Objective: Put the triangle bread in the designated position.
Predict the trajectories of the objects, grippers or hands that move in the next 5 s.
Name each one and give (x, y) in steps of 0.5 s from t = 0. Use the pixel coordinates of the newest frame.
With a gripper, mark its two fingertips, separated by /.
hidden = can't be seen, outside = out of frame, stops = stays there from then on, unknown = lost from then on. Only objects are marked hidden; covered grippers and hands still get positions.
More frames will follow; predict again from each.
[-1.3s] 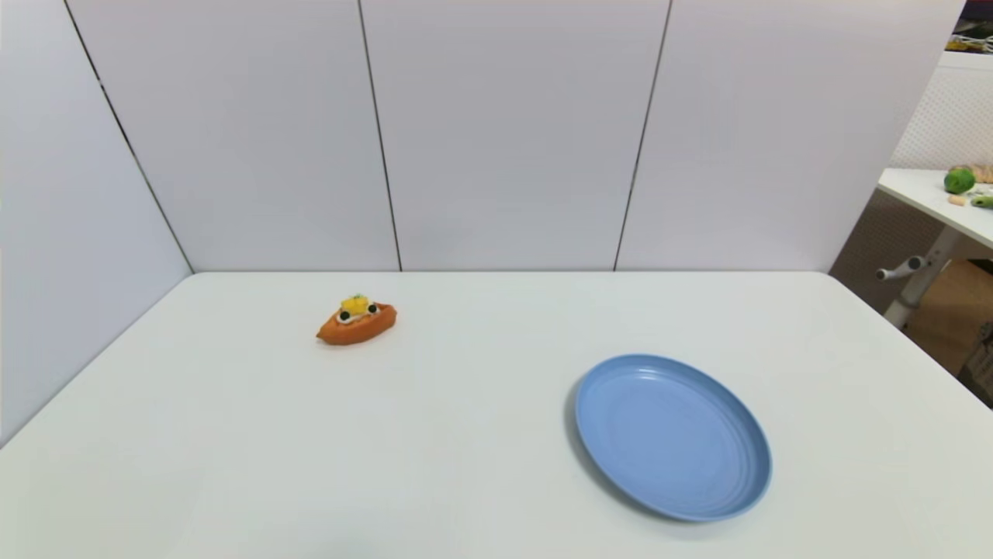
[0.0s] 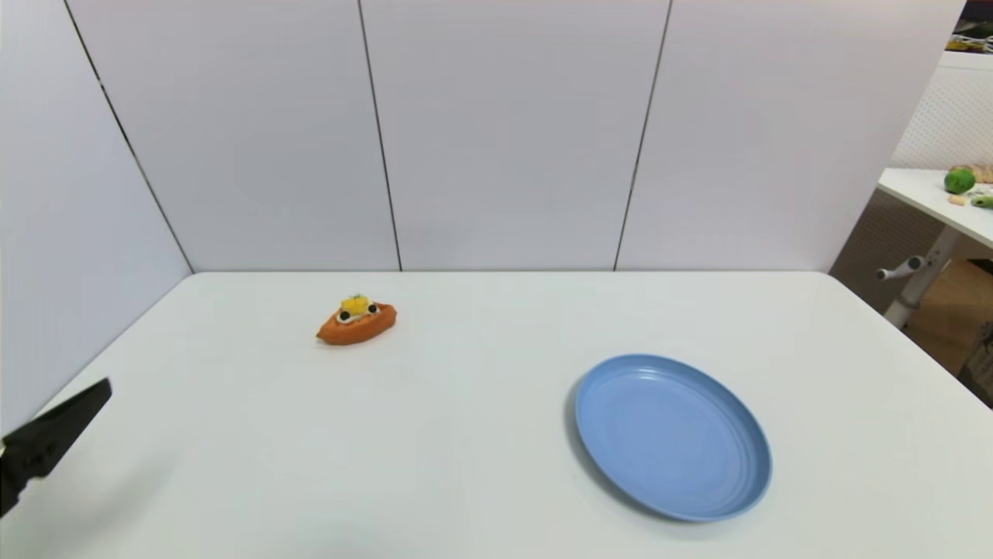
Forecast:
triangle bread with fruit topping: (357, 321) (357, 321) (357, 321) (357, 321) (357, 321) (357, 321) (366, 310) (419, 244) (531, 269) (614, 299) (610, 317)
robot's left gripper: outside/(97, 392) (163, 212)/(250, 235) (284, 248)/(333, 277) (322, 278)/(359, 305) (329, 299)/(364, 327) (345, 315)/(363, 329) (349, 301)/(364, 313) (405, 229)/(422, 241) (538, 241)/(556, 258) (606, 291)/(625, 311) (601, 305)/(625, 332)

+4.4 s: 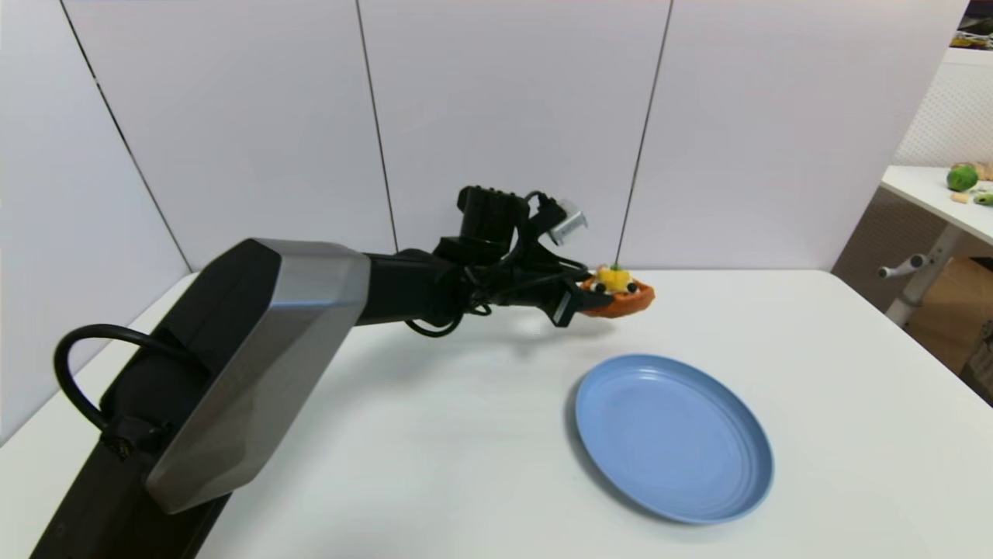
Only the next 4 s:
triangle bread with fruit topping: (614, 295) (611, 313) (608, 329) stops
robot's left gripper: (601, 279)/(620, 299) (603, 306)/(624, 330) (596, 291)/(630, 328) (546, 250)/(589, 290) (332, 232)/(388, 272) (41, 306)/(152, 353) outside/(53, 537) outside outside

